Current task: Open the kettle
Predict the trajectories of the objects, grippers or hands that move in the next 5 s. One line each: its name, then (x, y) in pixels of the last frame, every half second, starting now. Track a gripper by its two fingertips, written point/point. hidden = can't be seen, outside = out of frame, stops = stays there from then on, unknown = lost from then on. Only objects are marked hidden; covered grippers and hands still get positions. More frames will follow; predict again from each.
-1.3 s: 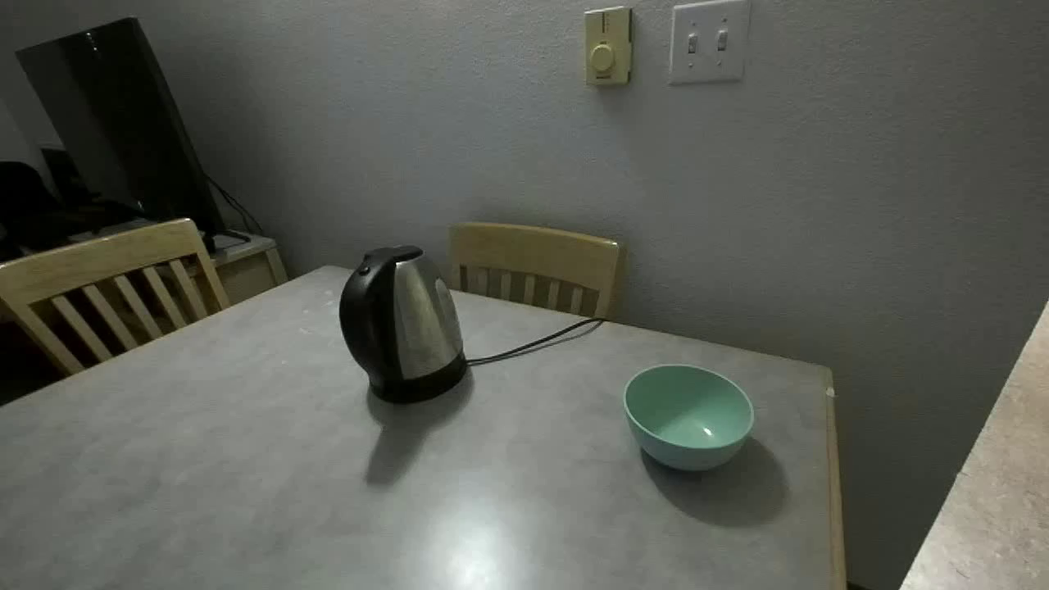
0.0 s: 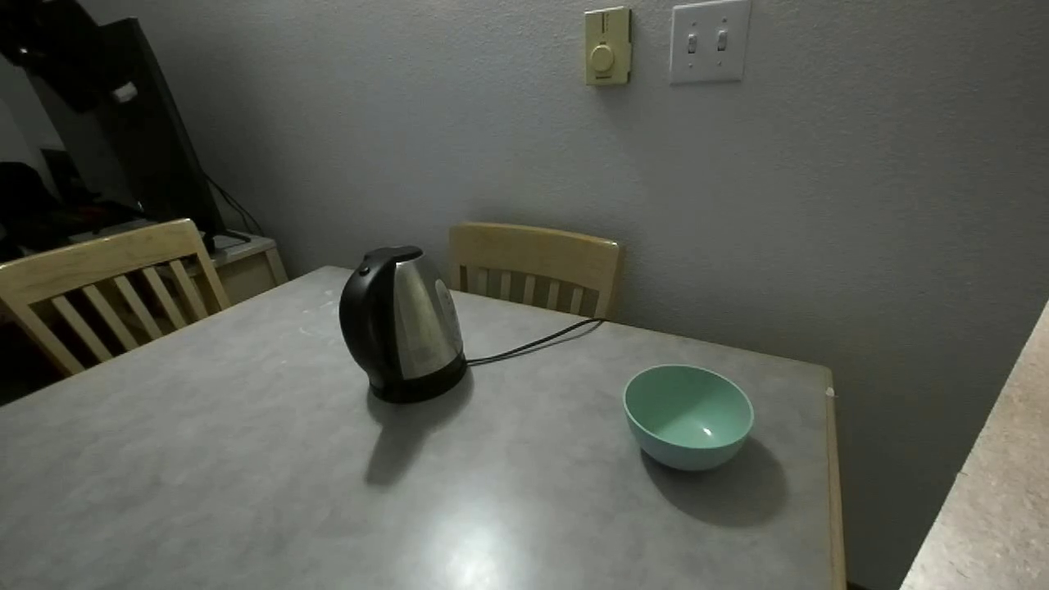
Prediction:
gripper: (143, 117)/(88, 105) (284, 116)/(250, 119) (314, 127)/(287, 132) (280, 158)/(258, 156) (295, 163)/(281, 160) (331, 220)/(331, 220) (342, 223)/(342, 223) (342, 217)/(342, 217) (360, 227)/(360, 227) (370, 263)/(370, 263) (373, 265)/(373, 265)

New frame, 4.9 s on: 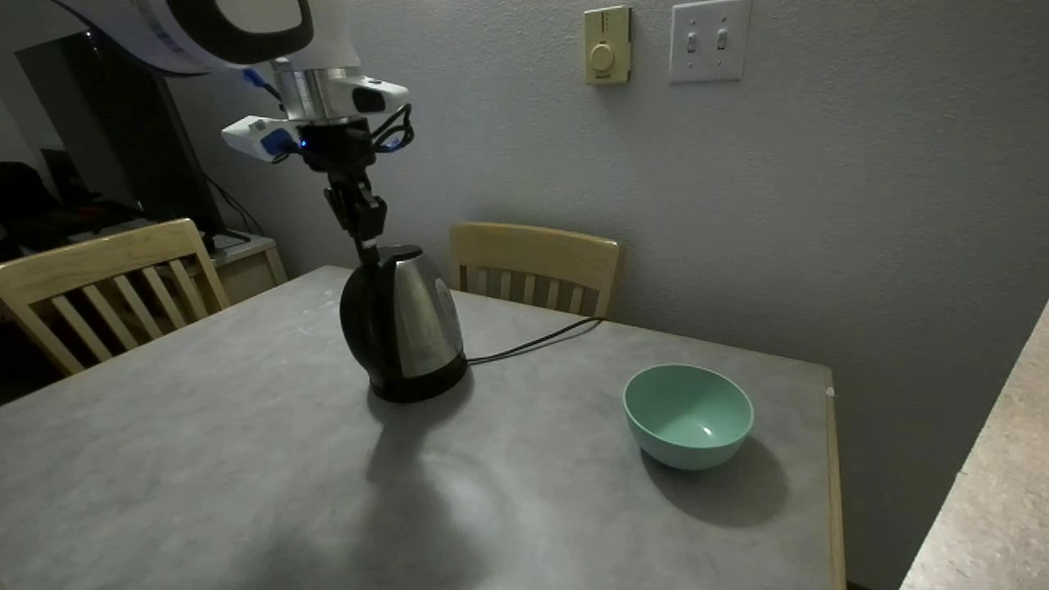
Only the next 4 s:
black kettle lid: (392, 254) (385, 229) stops
gripper: (372, 263)/(372, 263) (379, 269)/(379, 269) (376, 265)/(376, 265) (376, 260)/(376, 260) (382, 228)/(382, 228) (379, 196)/(379, 196) (374, 198)/(370, 198) (368, 203)/(359, 200) (364, 206)/(355, 197)

